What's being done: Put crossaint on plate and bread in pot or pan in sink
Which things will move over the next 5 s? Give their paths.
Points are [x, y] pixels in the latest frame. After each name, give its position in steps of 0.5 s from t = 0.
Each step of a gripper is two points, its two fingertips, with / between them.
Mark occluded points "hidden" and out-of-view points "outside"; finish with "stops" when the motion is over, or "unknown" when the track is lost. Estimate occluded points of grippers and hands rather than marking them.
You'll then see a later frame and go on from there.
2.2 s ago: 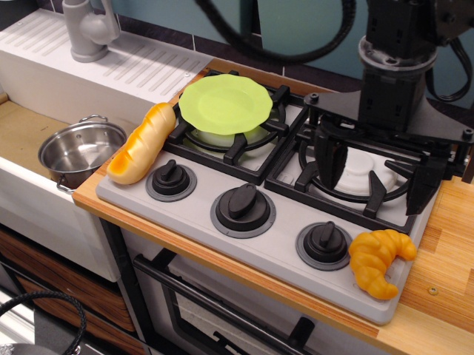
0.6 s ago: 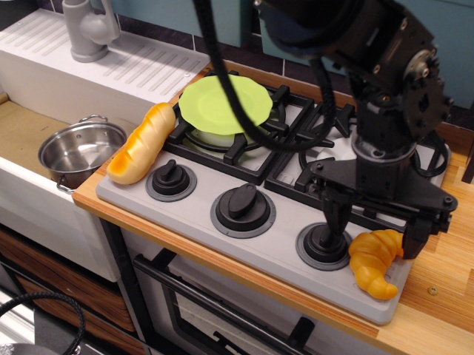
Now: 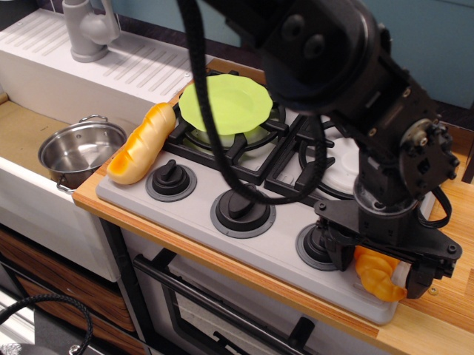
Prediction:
orange toy croissant: [384, 264] [391, 268] [394, 270] [380, 237] [348, 169] [323, 133] [298, 102] [272, 81] [253, 85] [239, 99] [224, 101]
black robot gripper: [341, 269]/[413, 297] [351, 270]/[411, 295] [355, 272]/[404, 291] [338, 240]/[391, 261] [307, 169]/[355, 188] [283, 131]/[323, 150] [260, 100]/[292, 118] [237, 80]/[263, 94] [220, 86]/[244, 99] [207, 101]/[230, 114] [196, 107]/[228, 125]

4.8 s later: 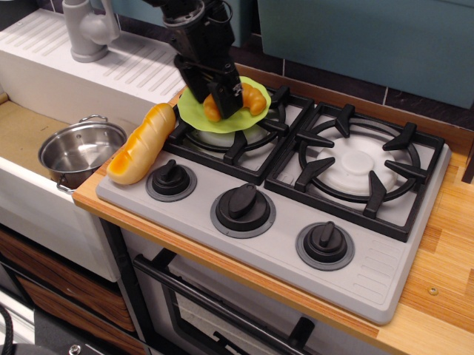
orange toy croissant: [234, 100] [231, 108] [243, 118] stops
lime green plate: [224, 104] [230, 108] [238, 117] stops
black robot gripper: [201, 103]/[226, 118] [199, 109]/[235, 127] [206, 111]/[247, 130] [203, 97]/[244, 117] [194, 100]/[234, 124] [153, 84]/[194, 110] [129, 86]/[170, 109] [116, 116]/[160, 138] [113, 129]/[156, 149] [120, 143]/[159, 160] [124, 146]/[159, 161]

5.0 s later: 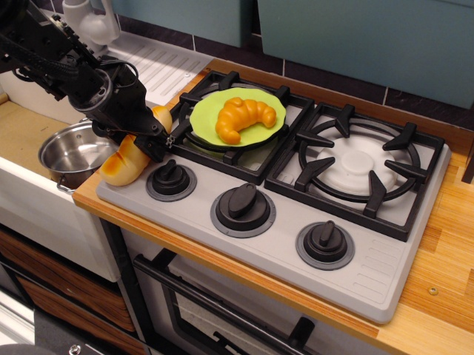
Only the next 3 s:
toy bread loaf: [136, 146] [122, 127] [101, 105] [104, 116] [104, 133] [101, 136] [100, 138]
small steel pot: [83, 153] [83, 153] [83, 153] [84, 152] [89, 144] [88, 149] [87, 150]
black robot gripper: [124, 146]/[159, 161] [110, 127]/[144, 144] [90, 105]/[122, 122] [93, 116]/[122, 131] [92, 132]/[120, 146] [79, 144]/[109, 157] [83, 141]/[115, 153]

